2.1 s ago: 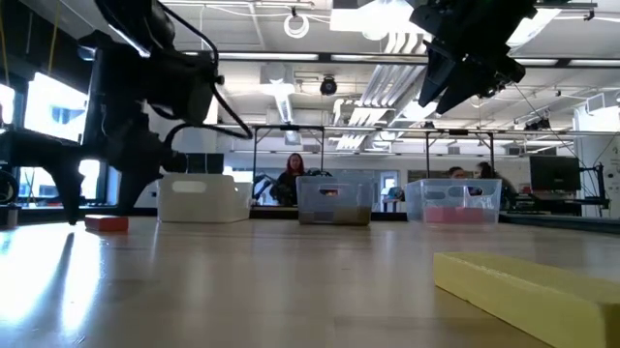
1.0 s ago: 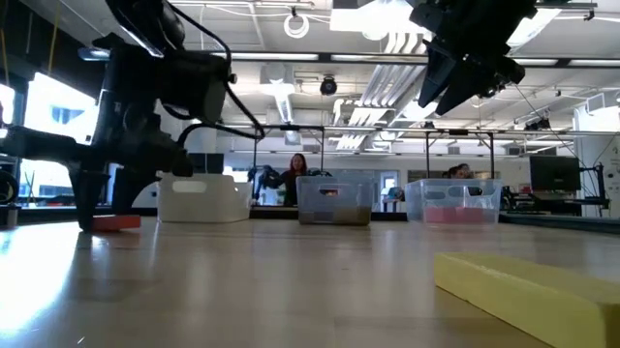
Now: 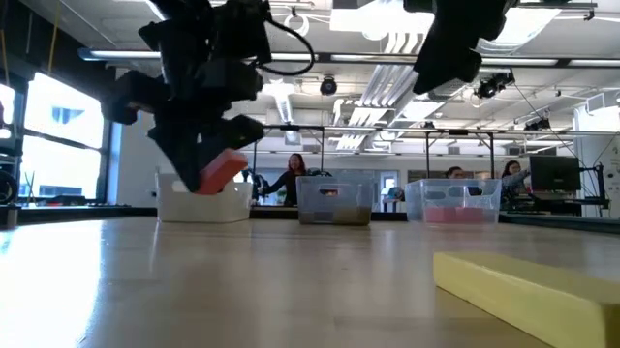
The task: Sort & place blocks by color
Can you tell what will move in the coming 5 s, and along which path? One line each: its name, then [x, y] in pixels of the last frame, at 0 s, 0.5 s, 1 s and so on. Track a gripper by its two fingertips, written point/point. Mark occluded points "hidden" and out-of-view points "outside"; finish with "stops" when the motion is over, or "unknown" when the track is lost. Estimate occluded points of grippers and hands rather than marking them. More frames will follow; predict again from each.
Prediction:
red block: [219, 172] [281, 109] [292, 33] hidden hidden hidden hidden hidden hidden hidden [364, 30]
robot's left gripper: [220, 190]/[208, 189] [281, 139]/[271, 136] [296, 72]/[283, 61] outside outside outside outside outside outside [367, 40]/[358, 31] [324, 98]/[318, 100]
robot's right gripper: [416, 75]/[416, 93] [388, 42]/[382, 60] outside outside outside outside outside outside outside outside [351, 8]/[350, 11]

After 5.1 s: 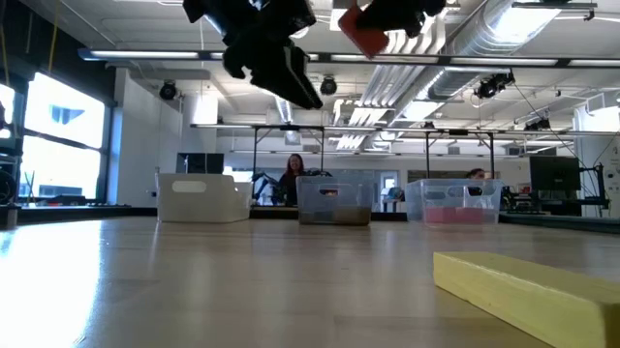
red block: [364, 30] [397, 77] [430, 125] [443, 159] [449, 184] [457, 202] [465, 217] stops
robot's left gripper: [317, 106]/[310, 108] [284, 130]/[275, 131] [247, 148]/[235, 146] [204, 129]/[195, 125] [171, 122]/[163, 119] [162, 119]/[154, 119] [164, 118]/[158, 119] [173, 114]/[172, 112] [162, 119]/[163, 113] [159, 121]/[158, 114] [158, 121]/[158, 114]
robot's right gripper: [354, 25]/[354, 28] [384, 95]/[385, 96] [419, 130]/[422, 130] [436, 153]/[439, 153] [444, 190]/[447, 189] [441, 187]/[453, 183] [418, 164]/[435, 166] [433, 147]/[454, 153] [433, 113]/[458, 128] outside/[378, 28] outside

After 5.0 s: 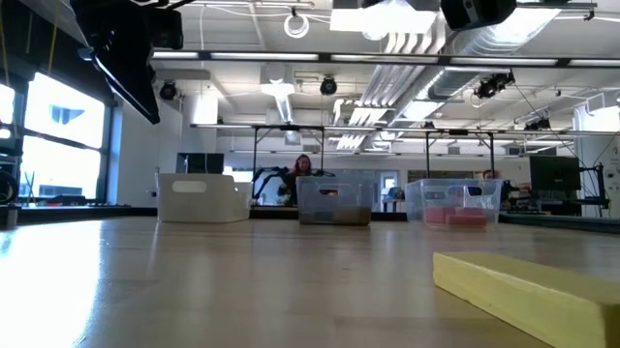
yellow block: [536, 297] [536, 297] [536, 297] [536, 297] [536, 297] [523, 302] [510, 301] [491, 281] [472, 260] [477, 253] [483, 251]
robot's right gripper: outside [385, 28]/[429, 71] [424, 122]/[479, 155] [433, 173]/[491, 200] [453, 223]/[521, 251] [457, 247]/[524, 270] [445, 277]/[518, 302] [458, 280]/[512, 289] [443, 263]/[481, 262] [432, 203]/[468, 203] [455, 231]/[497, 229]

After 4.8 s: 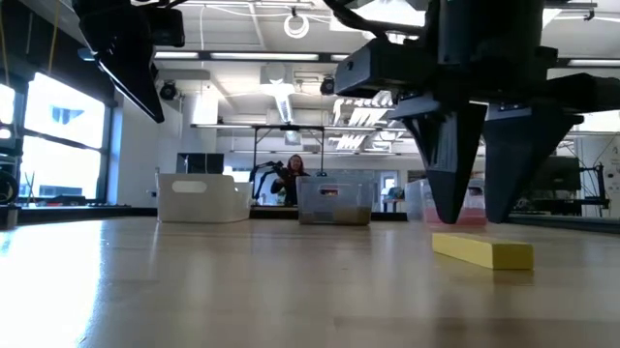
yellow block: [483, 251] [483, 251] [471, 246] [407, 214] [323, 159] [289, 115] [256, 80] [235, 64] [233, 63] [232, 70] [229, 76]
robot's left gripper: [163, 119]/[162, 115] [163, 119]/[162, 115] [163, 119]/[162, 115] [185, 108]/[187, 100] [210, 89]/[215, 77] [220, 81]/[228, 62] [228, 72]/[237, 49] [229, 73]/[238, 51] [233, 66]/[236, 57] [234, 64]/[234, 60] [221, 81]/[222, 79]
robot's right gripper: [451, 221]/[491, 220] [470, 264]/[512, 259] [488, 266]/[503, 262] [405, 223]/[418, 221] [326, 168]/[333, 166] [285, 110]/[291, 108] [263, 92]/[268, 90] [240, 75]/[246, 72] [240, 73]/[246, 70] [239, 74]/[247, 71] [229, 77]/[251, 72]

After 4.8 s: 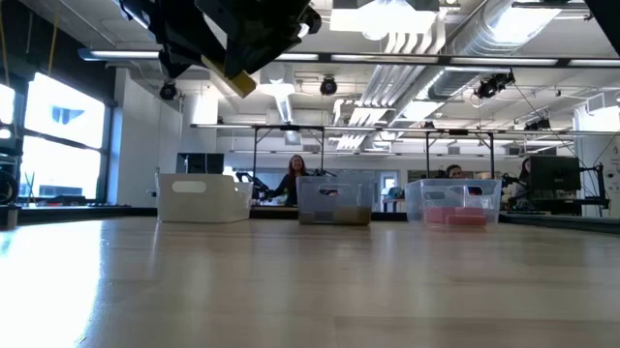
yellow block: [229, 74] [229, 79] [229, 84] [248, 78] [279, 97] [302, 127] [316, 159] [326, 190] [334, 216] stops
robot's left gripper: [229, 69]/[230, 66] [217, 86]/[218, 84] [229, 79]/[230, 77] [244, 69]/[245, 68] [277, 93]/[278, 92] [295, 122]/[296, 122] [308, 144]/[310, 144] [307, 148]/[309, 148] [296, 151]/[303, 151] [249, 148]/[252, 145] [197, 135]/[194, 128]
robot's right gripper: [230, 77]/[247, 73] [230, 73]/[252, 68] [265, 77]/[285, 66] [309, 98]/[326, 84] [318, 68]/[339, 61] [320, 70]/[340, 63] [320, 73]/[341, 66] [321, 74]/[341, 68] [321, 74]/[341, 68] [321, 77]/[342, 72] [321, 78]/[342, 73]

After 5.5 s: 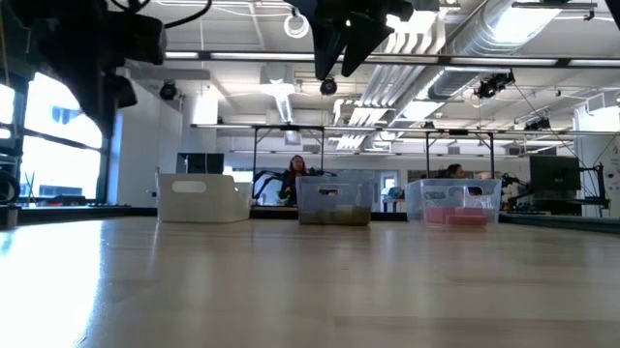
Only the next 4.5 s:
robot's left gripper: [113, 137]/[103, 125] [26, 121]/outside outside outside outside outside outside outside outside outside
robot's right gripper: [321, 79]/[343, 76] [318, 78]/[341, 76] [314, 77]/[337, 75] [310, 75]/[334, 74] [306, 74]/[331, 74] [302, 73]/[328, 73] [301, 74]/[327, 76] [301, 74]/[327, 76] [300, 74]/[326, 76] [298, 77]/[321, 83]

